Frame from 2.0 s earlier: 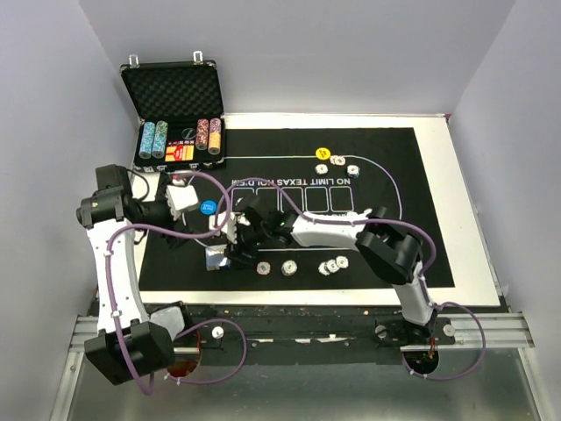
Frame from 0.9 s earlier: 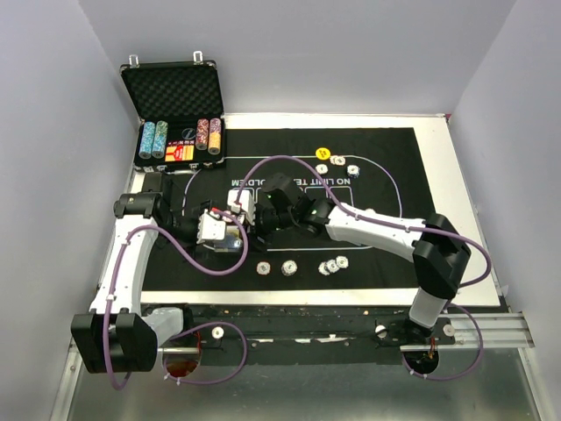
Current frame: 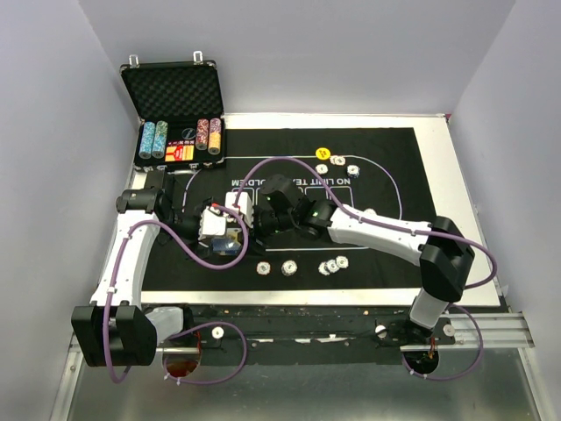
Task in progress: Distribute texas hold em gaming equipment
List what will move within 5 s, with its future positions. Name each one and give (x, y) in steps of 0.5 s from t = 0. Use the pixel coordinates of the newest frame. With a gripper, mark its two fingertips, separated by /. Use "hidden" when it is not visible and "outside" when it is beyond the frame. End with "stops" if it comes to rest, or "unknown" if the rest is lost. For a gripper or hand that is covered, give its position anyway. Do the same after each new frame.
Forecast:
blue and yellow card box: (227, 244) (228, 241) (231, 239) (233, 239) (235, 214) (235, 213) (236, 212) (236, 211) (235, 213) stops
left gripper: (224, 237)/(221, 253) (225, 235)/(221, 251) (226, 233)/(223, 250) (227, 233)/(224, 249) (227, 211)/(224, 225) (227, 210)/(223, 225) (226, 209)/(223, 224) (226, 208)/(223, 224) (226, 210)/(222, 226) (225, 212)/(222, 229) (225, 214)/(222, 232)
right gripper: (240, 235)/(244, 251) (241, 233)/(244, 249) (244, 232)/(246, 248) (255, 230)/(258, 245) (261, 200)/(266, 206) (259, 203)/(264, 209) (258, 206)/(262, 212) (256, 210)/(259, 215) (251, 211)/(254, 217) (247, 212)/(249, 218) (242, 216)/(245, 221)

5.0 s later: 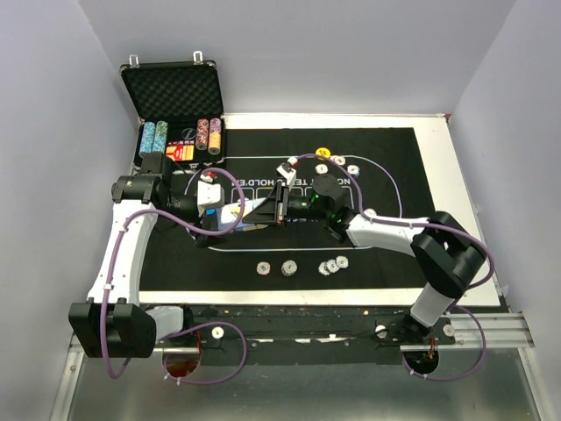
blue and yellow card box: (235, 217) (236, 226) (233, 231) (228, 232) (226, 232) (227, 232) (228, 232) (229, 235) (229, 239) stops
left gripper: (225, 214)/(222, 232) (228, 223)/(225, 242) (226, 229)/(227, 253) (222, 231)/(226, 257) (219, 232)/(222, 254) (220, 232)/(222, 252) (220, 232)/(223, 251) (220, 235)/(222, 253) stops
right gripper: (242, 216)/(245, 221) (240, 224)/(242, 229) (236, 228)/(237, 235) (233, 229)/(235, 236) (234, 228)/(236, 235) (234, 229)/(236, 236) (234, 230)/(236, 236) (238, 231)/(240, 237) (243, 232)/(244, 238) (246, 233)/(248, 238) (251, 233)/(253, 238)

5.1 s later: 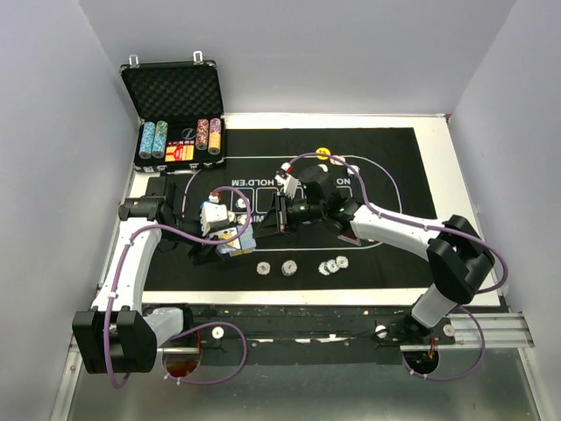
blue-backed playing card: (236, 239) (236, 239) (236, 237) (238, 237) (243, 237) (248, 235) (253, 232) (256, 232) stops
right gripper: (252, 233)/(254, 238) (259, 223)/(262, 236) (245, 223)/(248, 234) (247, 230)/(249, 235) (252, 232)/(254, 236) (257, 231)/(259, 234) (263, 226)/(264, 230) (265, 225)/(266, 228) (265, 228)/(266, 231) stops

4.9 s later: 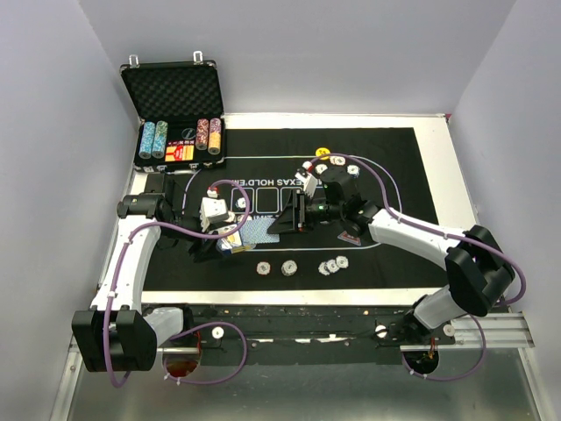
blue and yellow card box: (229, 239) (229, 240) (229, 240) (229, 240) (229, 241) (227, 236) (223, 232) stops
left gripper: (220, 236)/(220, 254) (220, 237)/(220, 255) (220, 237)/(220, 255) (220, 237)/(220, 255) (220, 237)/(220, 255) (217, 234)/(217, 252) (214, 230)/(215, 249) stops
right gripper: (266, 231)/(267, 234) (262, 231)/(263, 235) (257, 230)/(258, 234) (251, 228)/(252, 232) (251, 230)/(252, 233) (253, 229)/(254, 232) (254, 227)/(255, 231) (255, 230)/(256, 233) stops

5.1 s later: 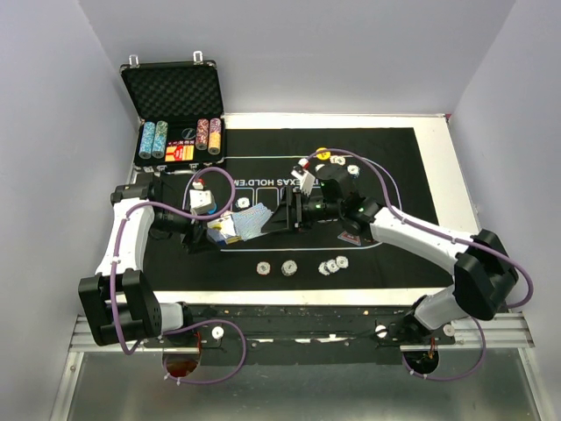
blue-backed playing card: (255, 222) (254, 222) (254, 221) (254, 220) (252, 217) (251, 209) (254, 188) (250, 175) (231, 173) (229, 184) (229, 186)
right gripper: (260, 229)/(261, 232) (266, 228)/(267, 232) (268, 230)/(269, 234) (270, 232)/(271, 236) (266, 226)/(266, 230) (263, 218)/(264, 221) (265, 197)/(266, 200) (260, 180)/(261, 183) (239, 175)/(240, 178) (239, 178)/(244, 189) (264, 163)/(266, 168)

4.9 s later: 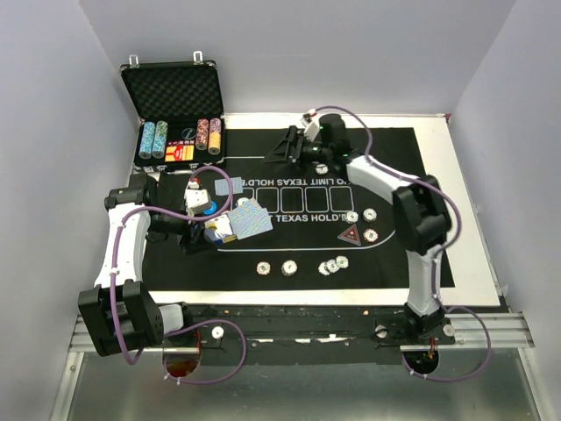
blue-backed playing card: (252, 222) (252, 221) (252, 221) (260, 243) (266, 261) stops
right gripper: (264, 157)/(266, 162) (264, 187)/(266, 192) (264, 218)/(266, 221) (265, 222)/(267, 226) (266, 226)/(268, 230) (274, 233)/(278, 241) (281, 240)/(288, 252) (264, 225)/(282, 232) (256, 259)/(280, 274) (252, 263)/(276, 281) (252, 265)/(272, 282)

